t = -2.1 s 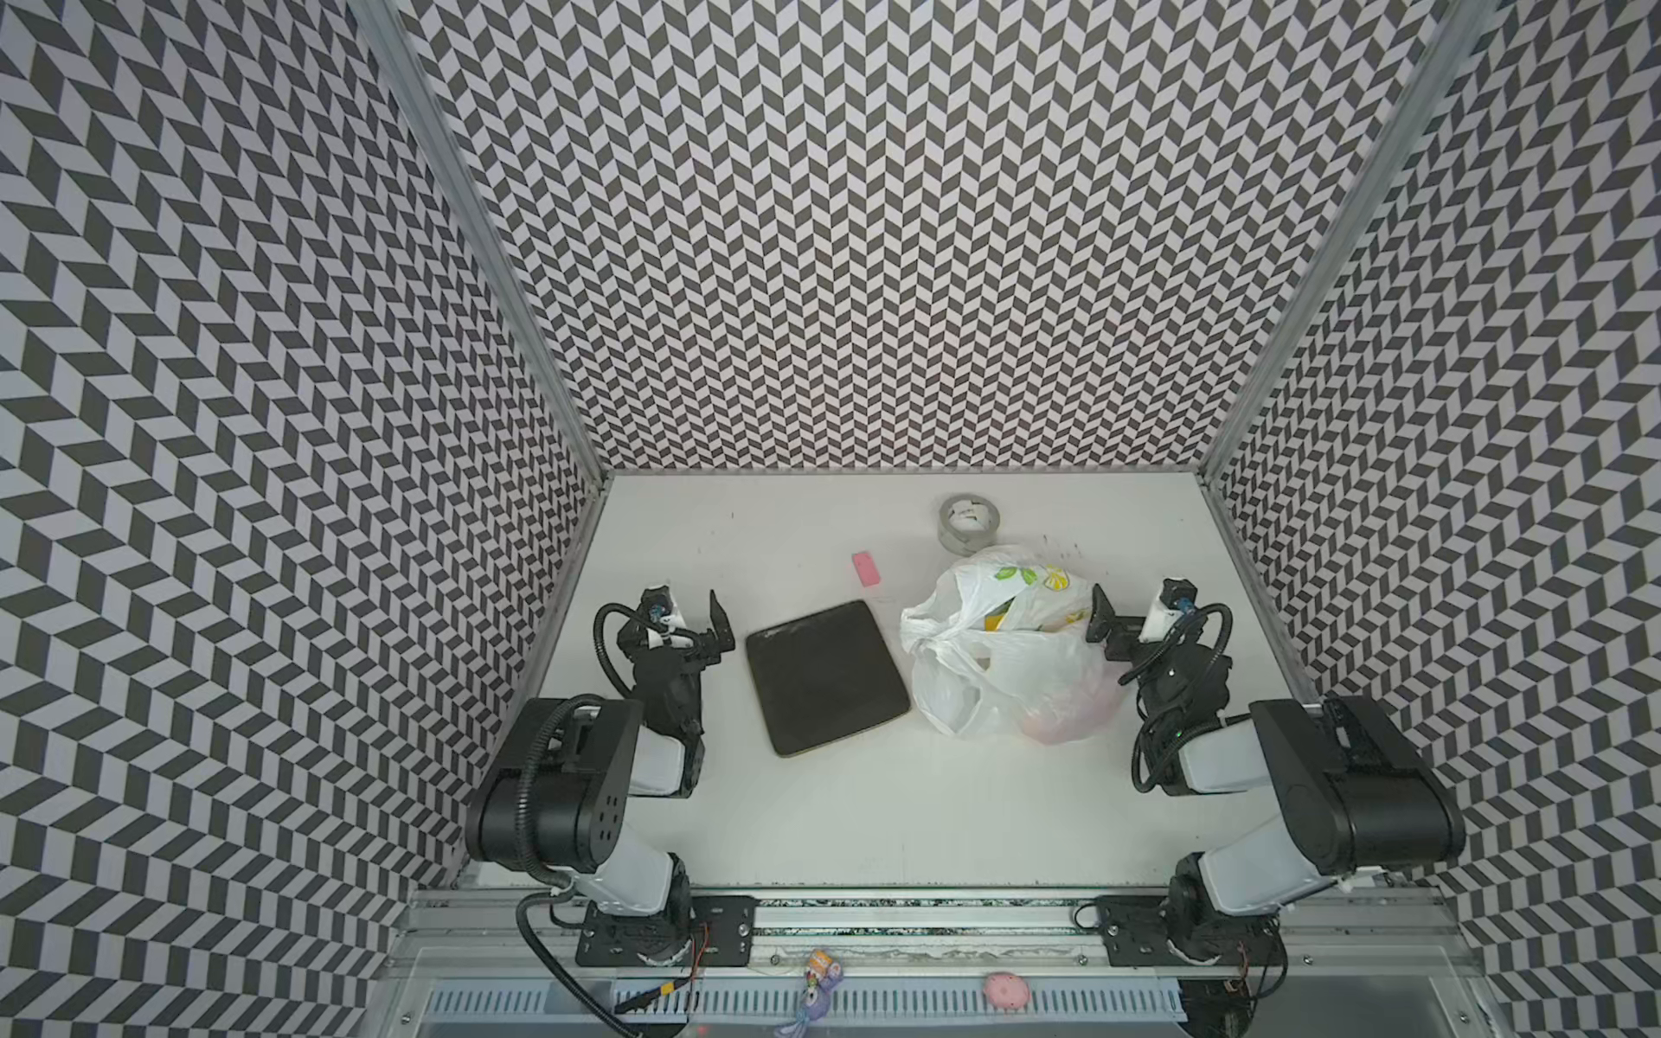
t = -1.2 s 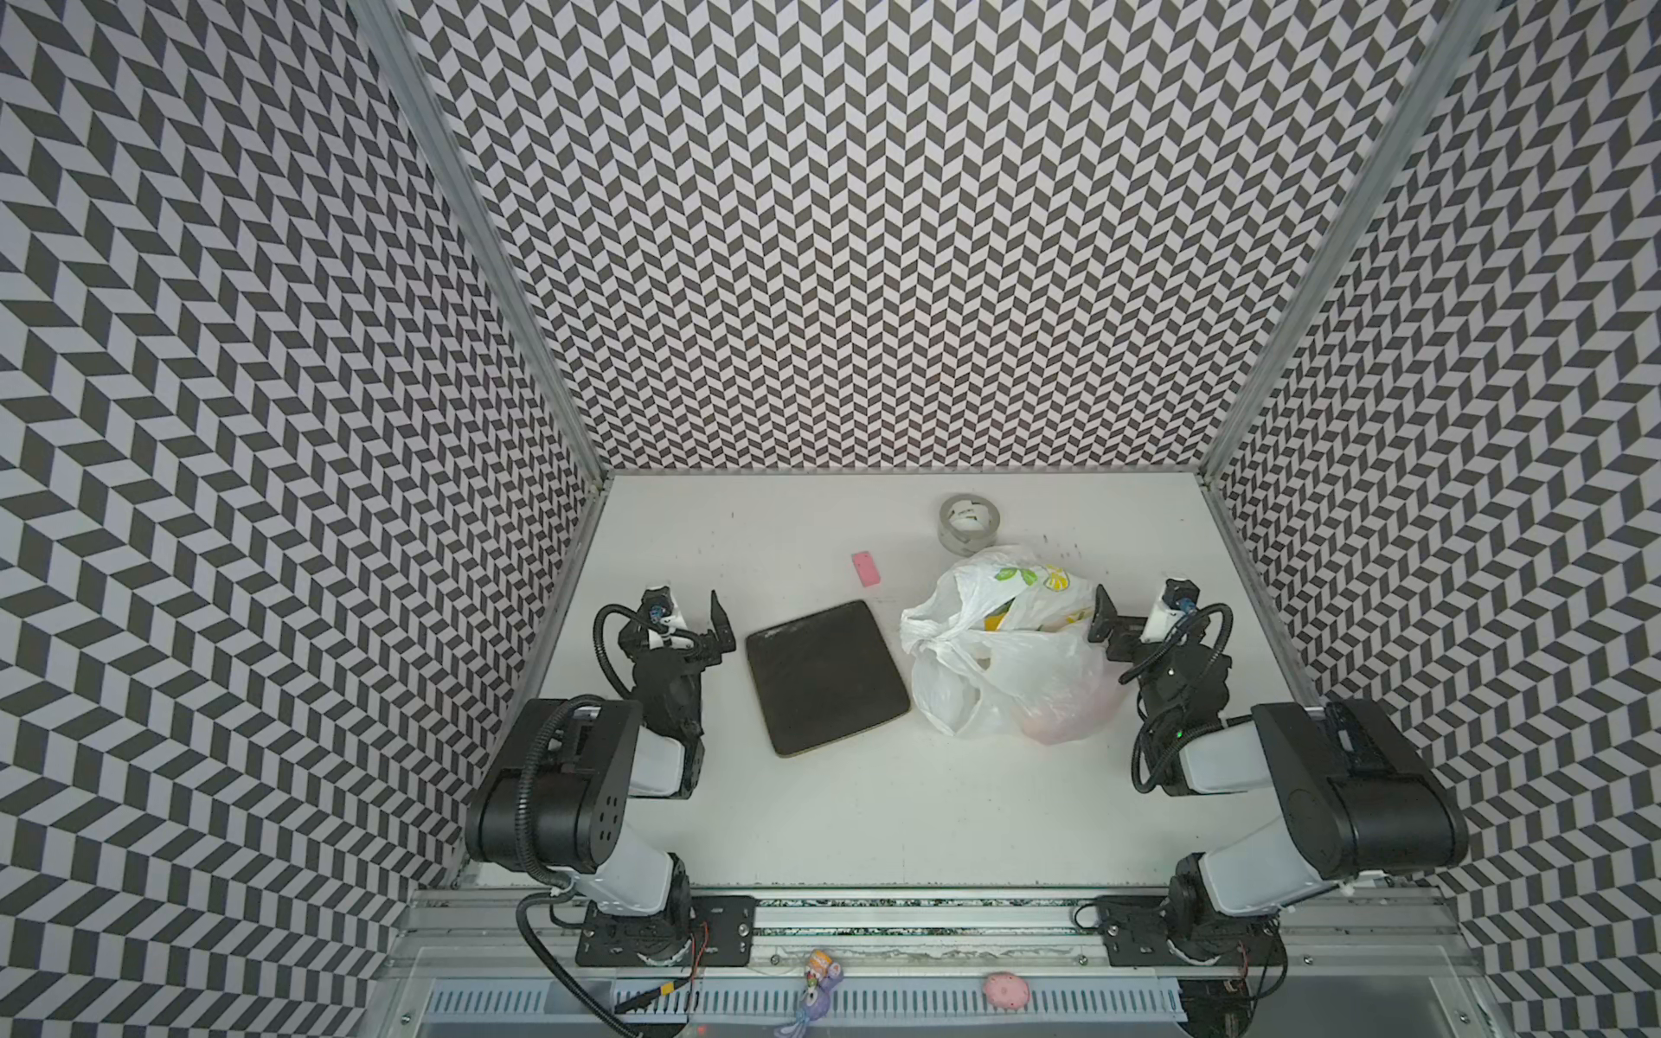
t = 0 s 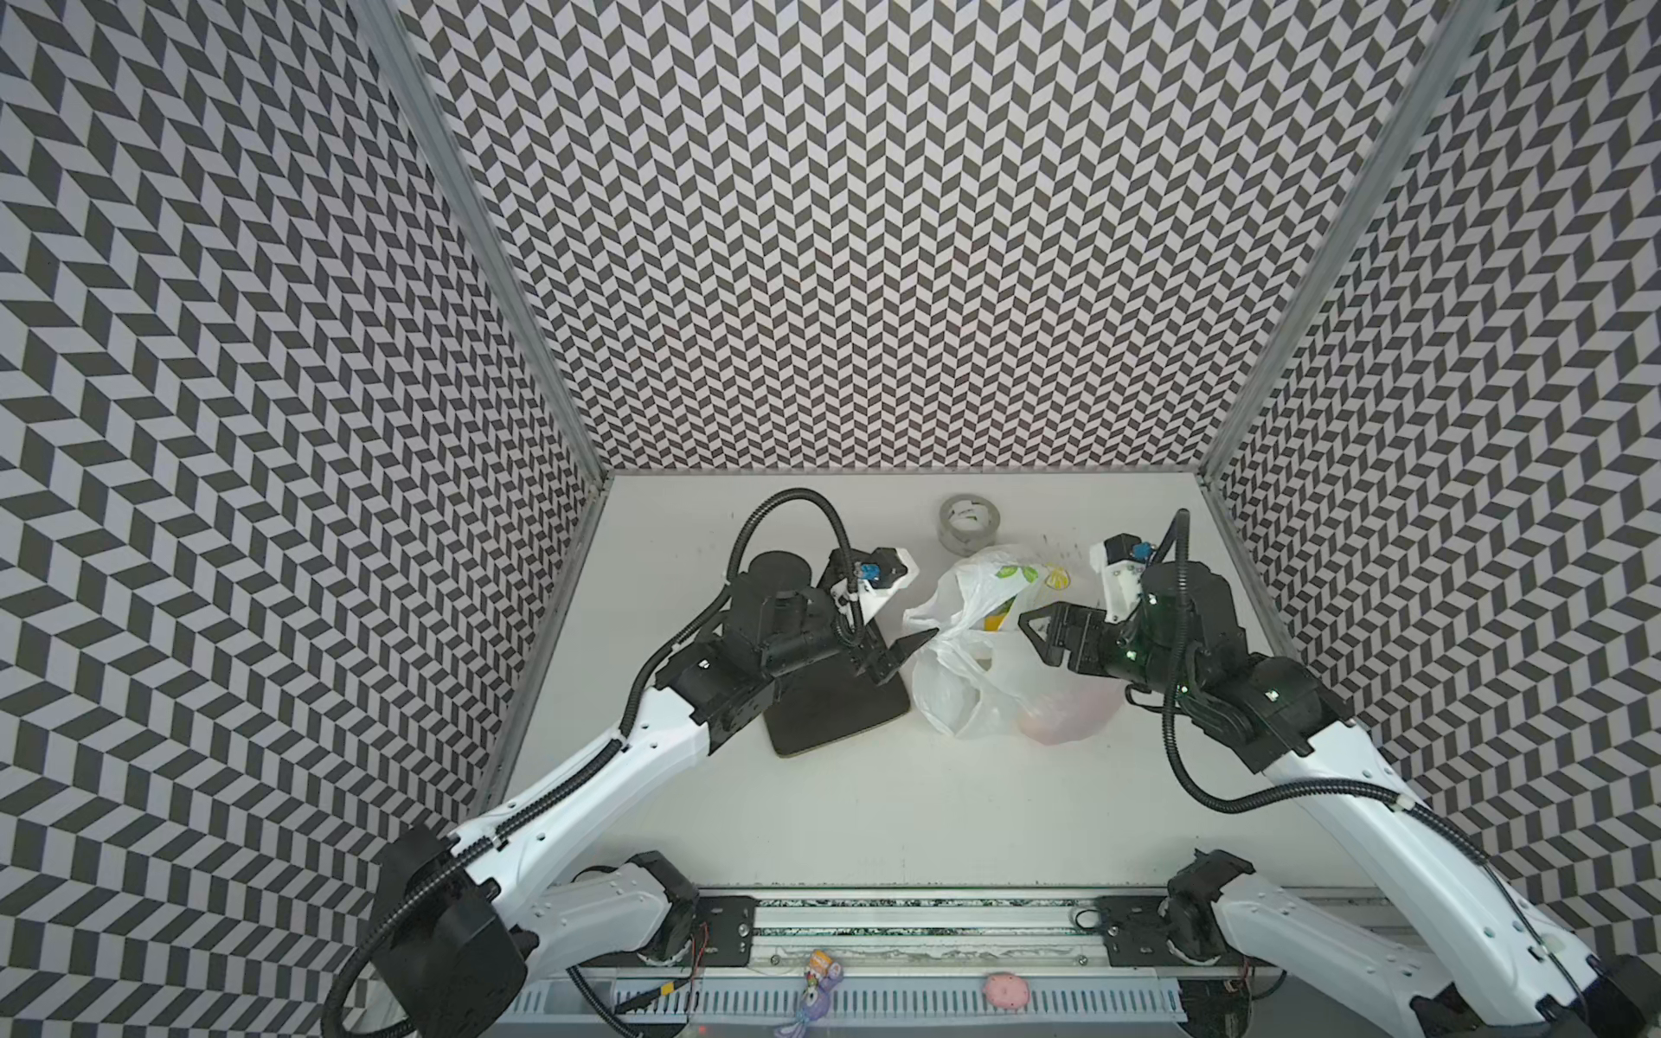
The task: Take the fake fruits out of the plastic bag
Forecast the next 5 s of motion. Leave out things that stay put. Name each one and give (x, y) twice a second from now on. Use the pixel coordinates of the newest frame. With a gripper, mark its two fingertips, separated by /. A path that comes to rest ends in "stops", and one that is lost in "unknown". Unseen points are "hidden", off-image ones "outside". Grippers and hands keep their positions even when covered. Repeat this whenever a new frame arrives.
white plastic bag: (1020, 646) (1020, 646) (1023, 646) (1023, 639) (1022, 631) (1024, 630) (1022, 619) (1019, 599) (1012, 610) (1014, 631) (1001, 636)
left gripper: (914, 576)/(937, 631) (945, 607)/(963, 654) (949, 627)/(960, 653) (935, 605)/(939, 611) (921, 568)/(927, 574) (928, 568)/(933, 576) (924, 530)/(929, 537) (934, 465)/(939, 472) (958, 477)/(963, 485) (978, 561)/(981, 569) (976, 563)/(978, 571)
right gripper: (1017, 620)/(1059, 610) (1038, 638)/(1072, 625) (1042, 640)/(1076, 627) (1006, 658)/(1042, 646) (951, 680)/(989, 668) (943, 677)/(971, 665) (998, 638)/(1008, 633) (1085, 558)/(1093, 555) (1126, 571)/(1134, 566) (1123, 569)/(1133, 565) (1020, 567)/(1049, 552)

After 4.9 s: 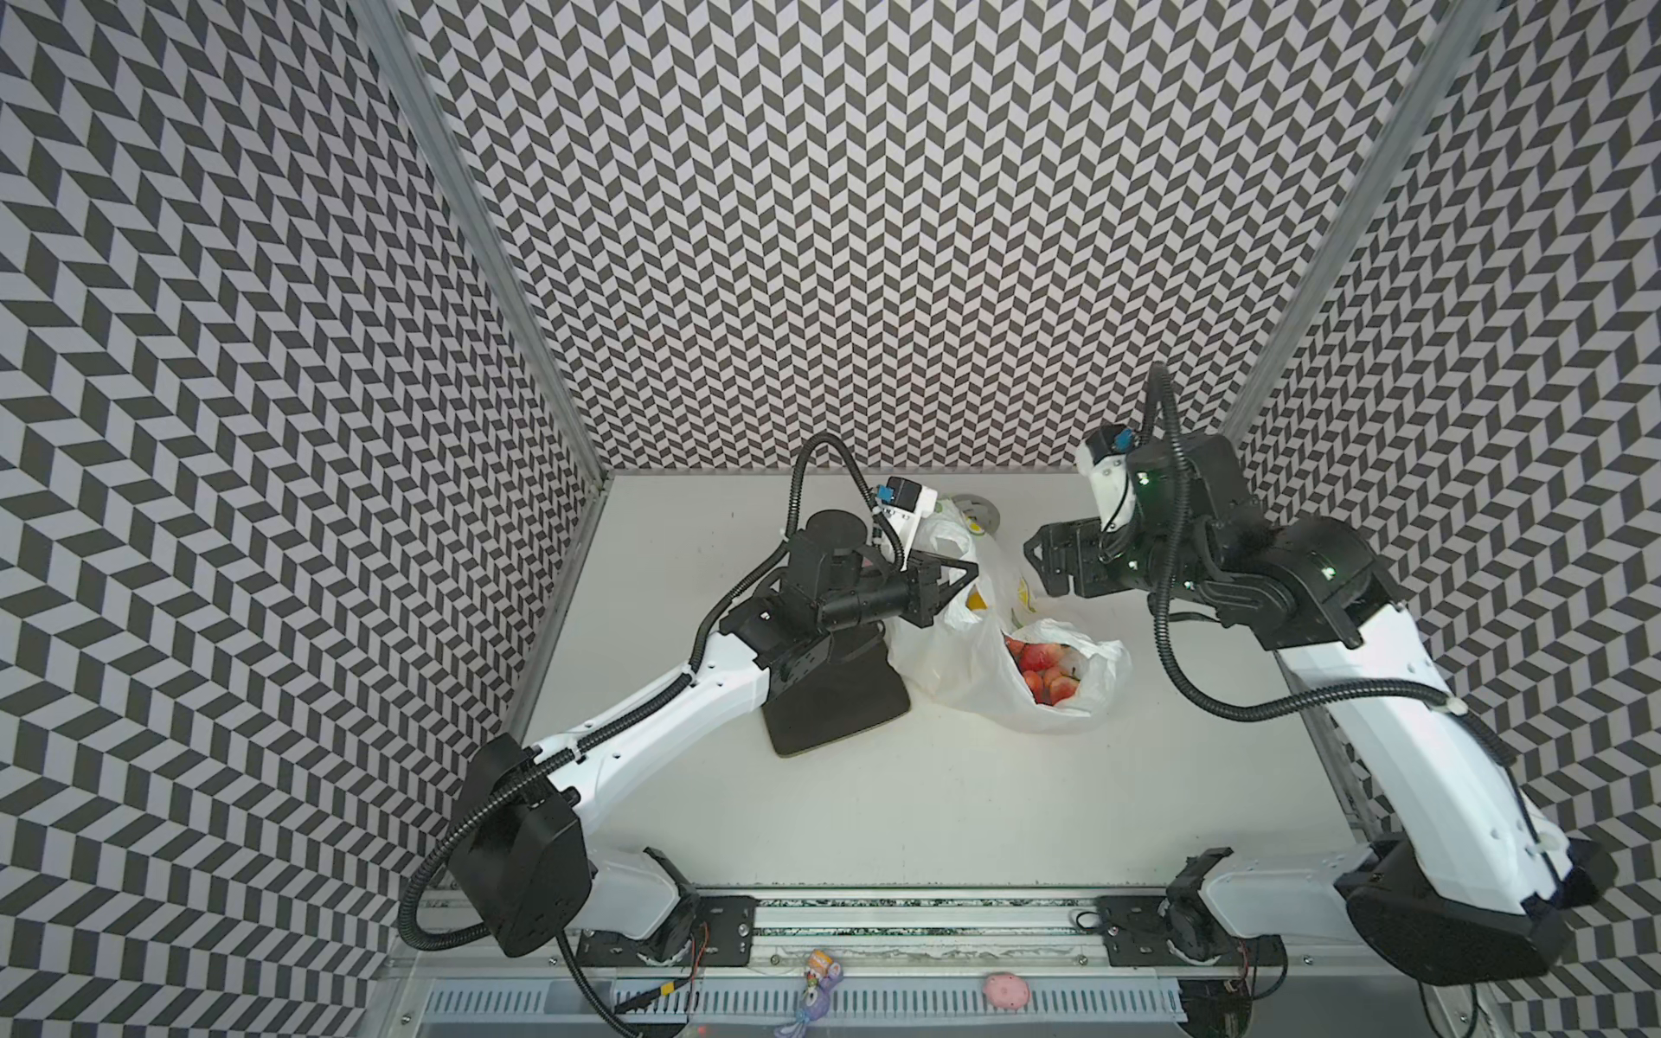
white plastic bag: (1002, 636) (997, 636) (997, 633) (1022, 592) (1063, 613) (1069, 646) (1065, 646) (1058, 642) (1046, 647) (1054, 649) (1076, 662)
yellow lemon: (978, 602) (978, 602) (984, 605) (1009, 609) (1039, 605) (1041, 605) hidden hidden (1033, 610) hidden hidden
left gripper: (976, 563)/(978, 571) (976, 563)/(978, 571) (971, 568)/(973, 576) (972, 518)/(974, 526) (953, 556)/(956, 564) (945, 629)/(948, 637) (947, 620)/(949, 628) (931, 640)/(932, 647) (918, 675)/(918, 683) (931, 660)/(931, 667) (945, 683)/(943, 691)
right gripper: (1023, 548)/(1051, 529) (1012, 646)/(1041, 641) (1056, 638)/(1067, 636) (1122, 517)/(1130, 509) (1158, 578)/(1168, 565) (1137, 607)/(1159, 577) (1034, 605)/(1061, 592) (1013, 651)/(1040, 637) (1034, 677)/(1056, 655) (1026, 663)/(1051, 640) (1047, 695)/(1068, 669)

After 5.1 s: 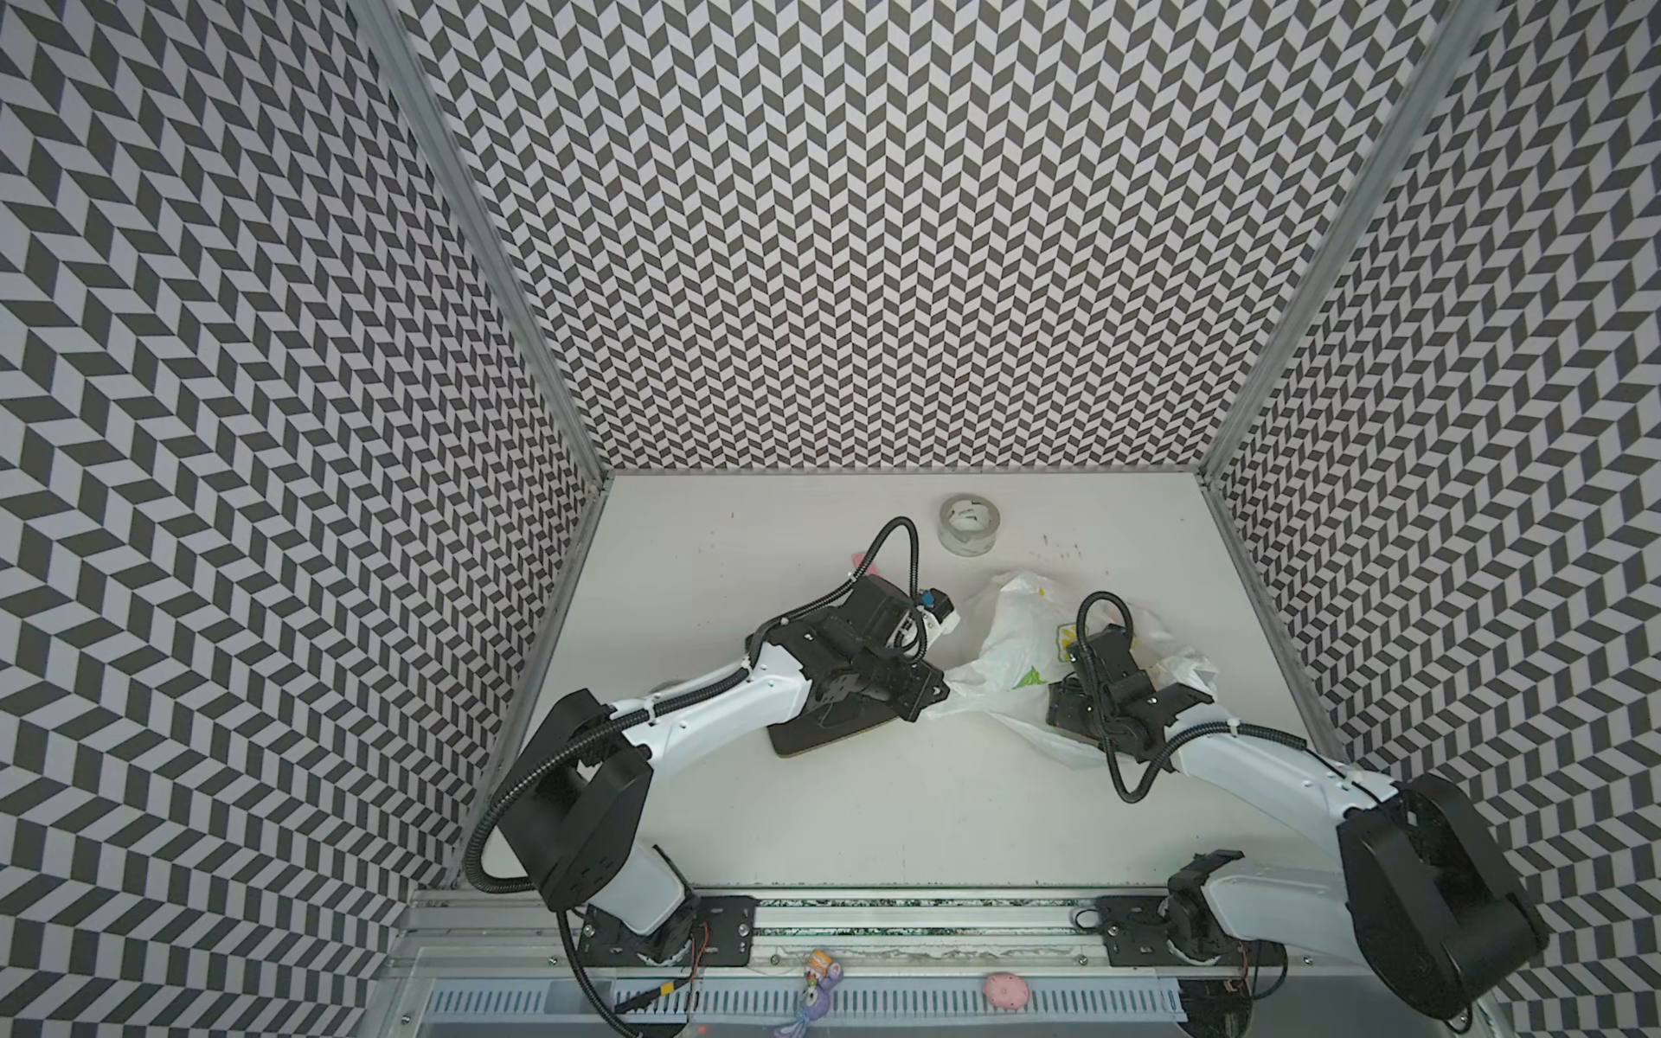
white plastic bag: (1080, 664) (1095, 662) (1090, 659) (1070, 645) (1074, 642) (1084, 639) (1086, 636) (1084, 633) (1064, 626) stops
green pear: hidden hidden hidden hidden (1056, 651) (1064, 634) (1080, 602) (1068, 570) (926, 615) (859, 667) hidden
red apple with stem: hidden (1069, 701) (1067, 693) (1055, 675) (1054, 676) (1054, 677) (1051, 671) (1048, 667) (1046, 667) hidden hidden
left gripper: (947, 688)/(945, 695) (968, 677)/(966, 685) (973, 670)/(971, 677) (971, 665)/(968, 673) (967, 645)/(964, 653) (969, 624)/(964, 635) (979, 611)/(971, 628) (973, 583)/(951, 621) (813, 519)/(809, 573) (683, 525)/(711, 573) (644, 516)/(684, 569)
right gripper: (1051, 701)/(1072, 675) (1051, 675)/(1082, 649) (1043, 662)/(1077, 633) (1031, 646)/(1062, 618) (1035, 638)/(1065, 619) (1046, 619)/(1076, 609) (1052, 593)/(1083, 588) (1035, 567)/(1067, 558) (899, 628)/(932, 600) (837, 689)/(864, 659) (830, 698)/(858, 672)

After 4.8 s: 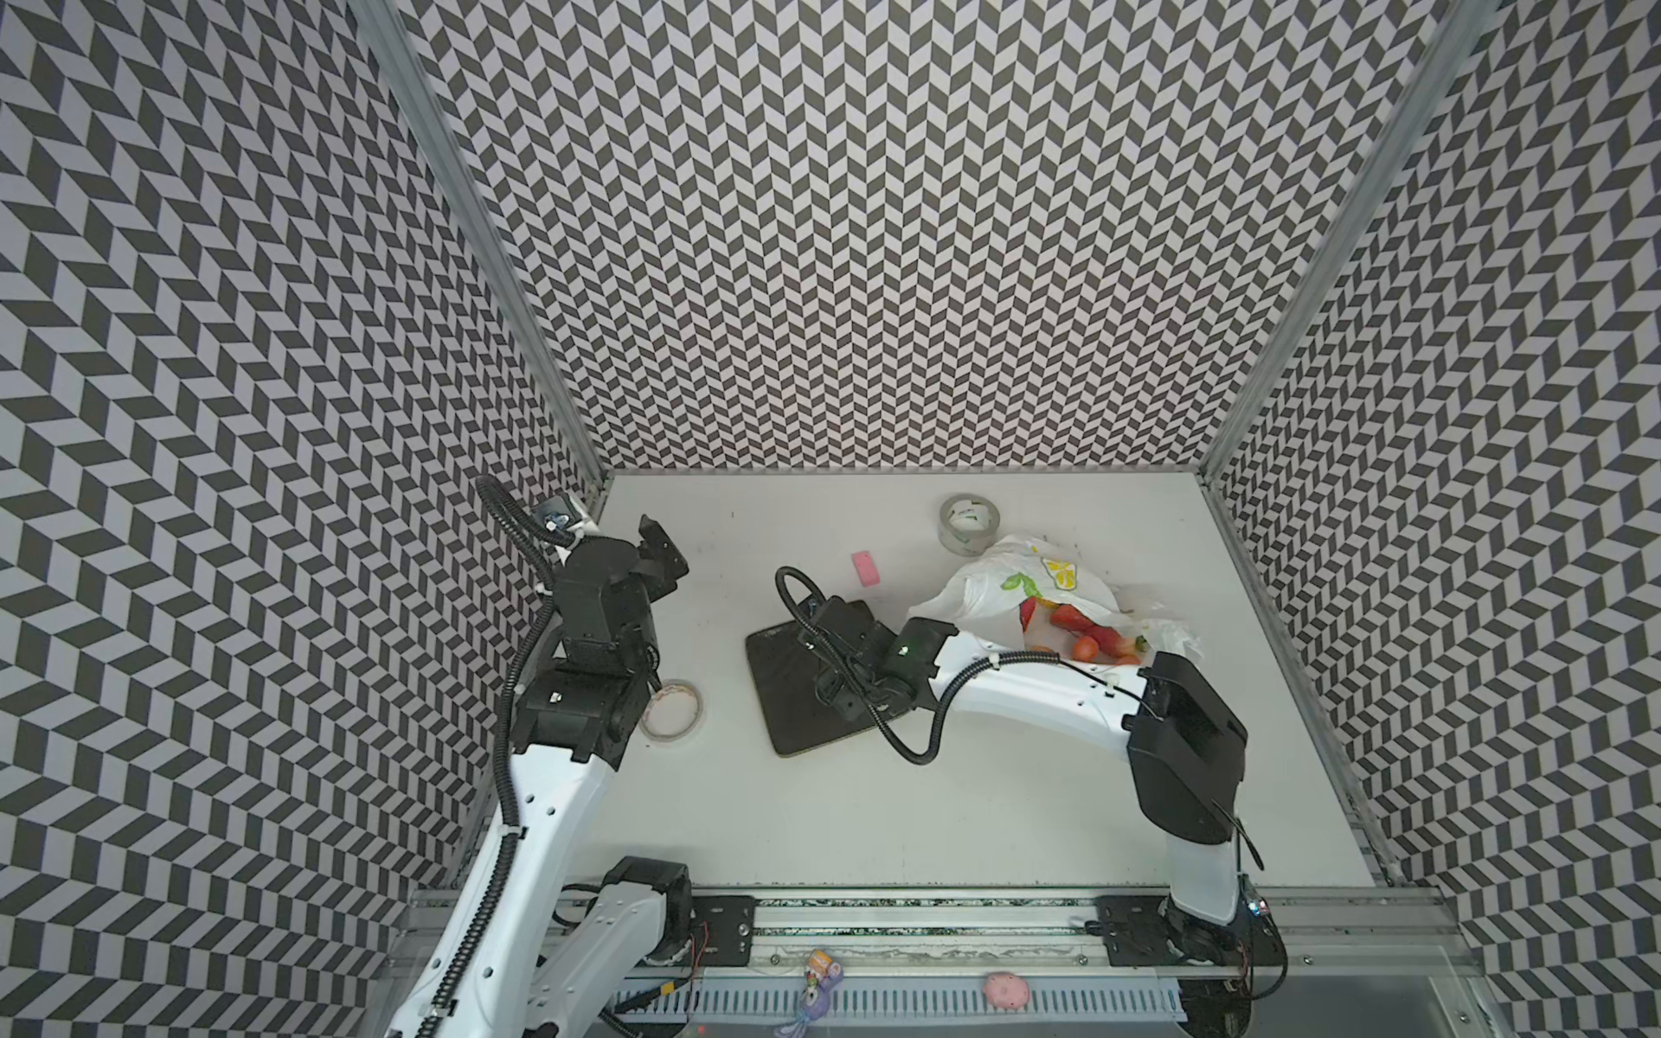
white plastic bag: (1064, 618) (1066, 620) (1067, 620) (1065, 620) (1063, 625) (1062, 628) (1070, 634) (1070, 646) (1064, 657) stops
left gripper: (646, 516)/(685, 568) (640, 514)/(681, 570) (640, 514)/(682, 571) (641, 508)/(683, 567) (771, 518)/(782, 576) (946, 577)/(920, 629) (990, 617)/(963, 662) (983, 610)/(966, 650) (955, 644)/(942, 672) (955, 654)/(940, 685) (950, 659)/(937, 690)
right gripper: (825, 695)/(854, 670) (838, 704)/(867, 678) (837, 710)/(869, 680) (798, 665)/(832, 643) (905, 632)/(938, 615) (1023, 638)/(1049, 618) (1046, 665)/(1070, 640) (1053, 730)/(1074, 704) (1043, 688)/(1067, 662) (1026, 666)/(1049, 640) (1012, 675)/(1033, 646)

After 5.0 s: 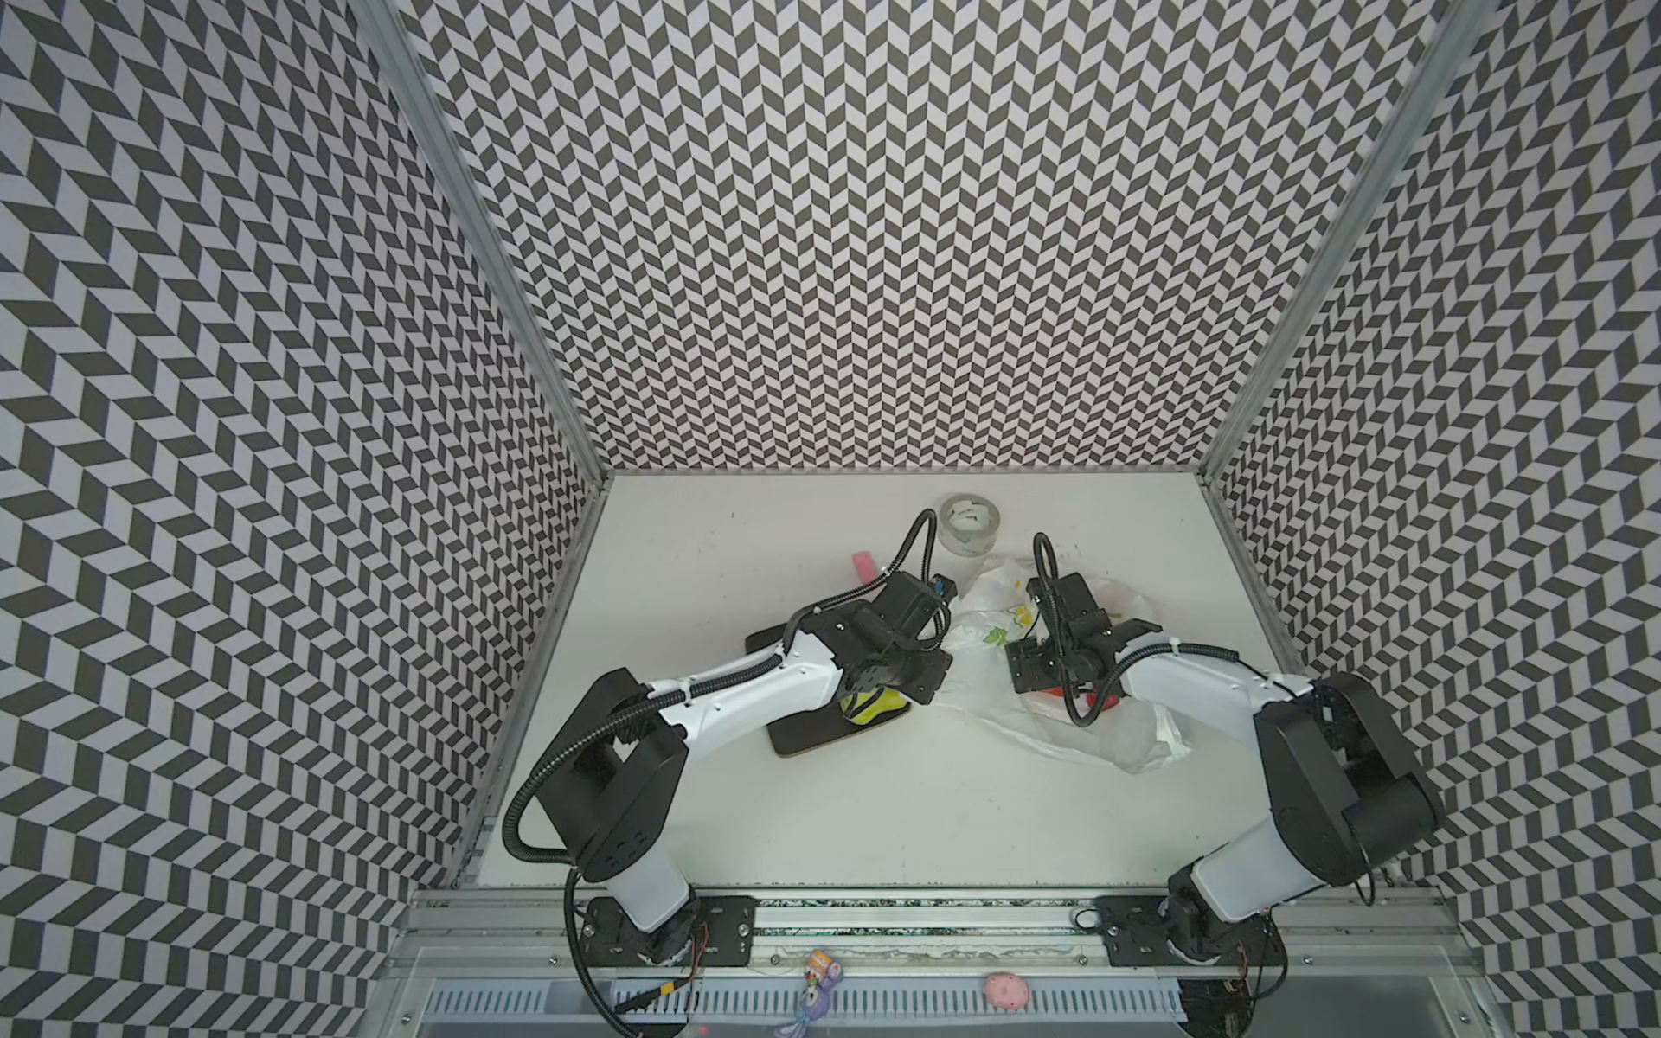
red apple with stem: hidden hidden hidden hidden hidden (1064, 576) (947, 561) hidden hidden hidden (838, 631)
left gripper: (950, 659)/(937, 690) (946, 651)/(933, 684) (945, 649)/(932, 682) (949, 643)/(936, 677) (962, 632)/(944, 670) (978, 620)/(952, 664) (821, 540)/(818, 595) (733, 537)/(750, 590) (717, 546)/(738, 596) (716, 542)/(738, 592) (753, 523)/(766, 580)
right gripper: (1012, 675)/(1033, 646) (1012, 677)/(1033, 648) (1012, 679)/(1033, 651) (1022, 661)/(1044, 636) (1030, 617)/(1057, 601) (1035, 566)/(1069, 561) (917, 559)/(953, 543) (824, 608)/(856, 590) (813, 635)/(849, 617) (807, 624)/(847, 607) (826, 550)/(864, 543)

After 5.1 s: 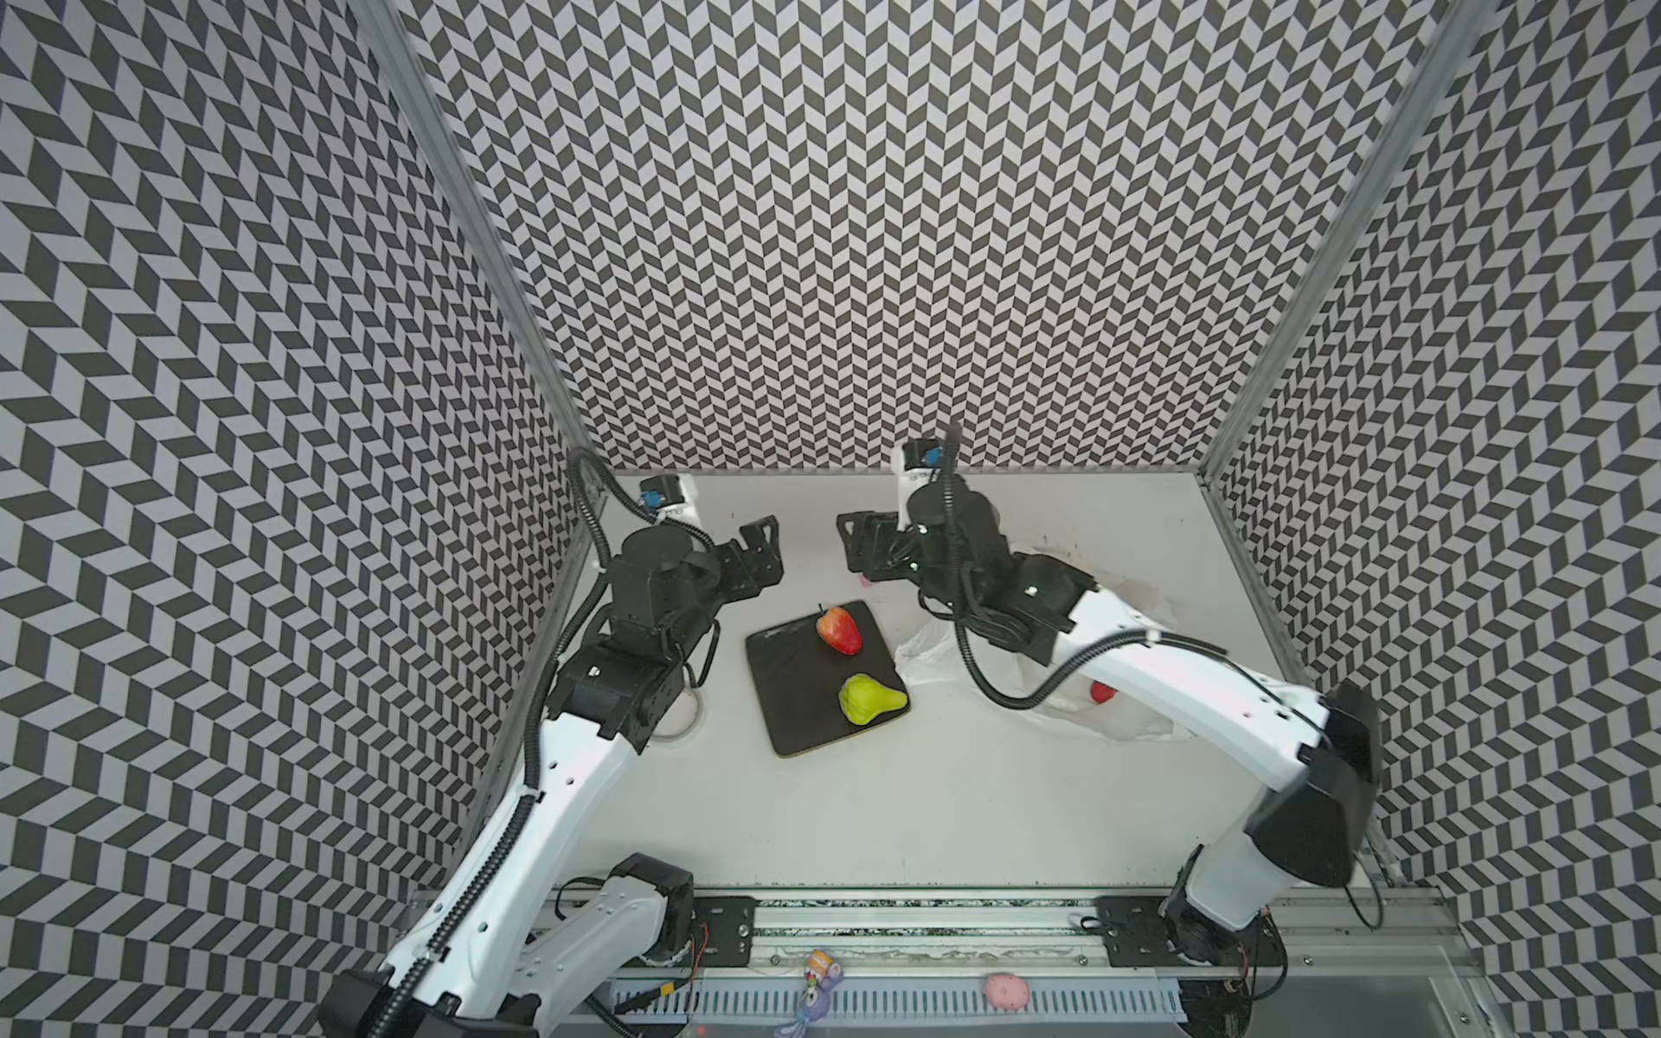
small red-orange fruit: hidden hidden hidden hidden hidden (1083, 649) (1076, 647) (1075, 641) hidden hidden (963, 599)
left gripper: (771, 516)/(779, 576) (934, 605)/(903, 654) (978, 641)/(947, 680) (969, 647)/(943, 685) (974, 679)/(945, 716) (976, 676)/(948, 713) (980, 670)/(951, 707) (987, 657)/(957, 696) (976, 628)/(951, 668) (909, 576)/(890, 624) (856, 535)/(841, 589)
right gripper: (838, 519)/(875, 516) (999, 631)/(1025, 610) (1054, 670)/(1075, 644) (1064, 710)/(1082, 680) (1065, 664)/(1085, 632) (1079, 665)/(1097, 636) (1076, 666)/(1094, 637) (1069, 663)/(1085, 634) (1047, 654)/(1067, 631) (986, 626)/(1015, 606) (937, 605)/(973, 586)

